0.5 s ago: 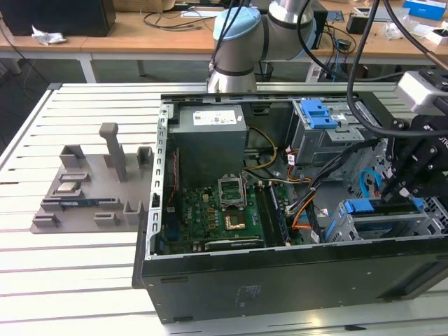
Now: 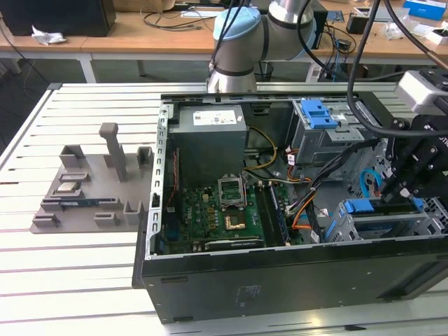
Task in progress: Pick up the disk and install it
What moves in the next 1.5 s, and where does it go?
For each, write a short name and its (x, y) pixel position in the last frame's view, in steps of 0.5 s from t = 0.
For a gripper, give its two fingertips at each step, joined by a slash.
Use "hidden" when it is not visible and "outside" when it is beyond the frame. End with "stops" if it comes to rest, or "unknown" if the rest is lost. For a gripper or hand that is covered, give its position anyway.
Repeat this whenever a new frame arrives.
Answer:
gripper: (388, 193)/(393, 201) (393, 186)/(399, 193) (400, 183)/(401, 183) (404, 177)/(405, 178)

